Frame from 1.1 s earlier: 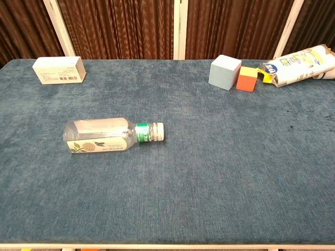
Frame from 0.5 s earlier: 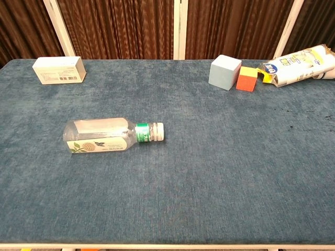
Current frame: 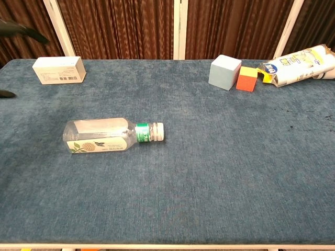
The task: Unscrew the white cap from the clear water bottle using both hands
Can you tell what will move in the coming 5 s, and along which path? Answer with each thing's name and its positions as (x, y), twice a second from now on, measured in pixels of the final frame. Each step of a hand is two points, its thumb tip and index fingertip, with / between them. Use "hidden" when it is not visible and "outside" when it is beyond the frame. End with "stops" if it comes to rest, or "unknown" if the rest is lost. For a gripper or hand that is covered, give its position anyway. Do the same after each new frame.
clear plastic bottle: (107, 135) (107, 135) (107, 135) (108, 134) (120, 112) (139, 85) (152, 82) (157, 81) (156, 83) (156, 83) (157, 78)
white bottle cap: (160, 132) (160, 132) (160, 132) (160, 132) (174, 95) (195, 54) (211, 50) (217, 49) (217, 54) (218, 54) (218, 44)
left robot hand: (15, 95)/(48, 42) (68, 128)/(94, 86) (96, 147)/(115, 110) (99, 150)/(113, 119) (110, 129)/(119, 95) (124, 107)/(133, 65) (137, 106)/(145, 62) (141, 105)/(150, 61) (141, 106)/(150, 63) (141, 106)/(150, 62) (141, 102)/(149, 59)
right robot hand: outside outside outside outside outside outside (261, 62)/(222, 37) (255, 70)/(218, 43) (252, 69)/(212, 41) (252, 66)/(210, 39) (249, 53)/(212, 27)

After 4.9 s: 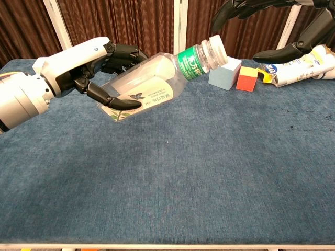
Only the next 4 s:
clear plastic bottle: (157, 81) (157, 67) (156, 63) (154, 63) (143, 76) (114, 110) (104, 117) stops
white bottle cap: (219, 50) (216, 21) (216, 13) (215, 9) (236, 5) (254, 48) (243, 92) (219, 123) (218, 131)
left robot hand: (141, 105)/(150, 61) (141, 92)/(146, 50) (142, 88)/(145, 45) (141, 89)/(144, 46) (129, 98)/(136, 57) (98, 120)/(113, 89) (66, 109)/(81, 69) outside outside
right robot hand: (253, 58)/(214, 31) (233, 32)/(206, 7) (226, 28)/(200, 2) (221, 23)/(200, 0) (240, 15)/(225, 0) (260, 58)/(244, 41) (250, 101)/(234, 86) (244, 120)/(222, 98) outside

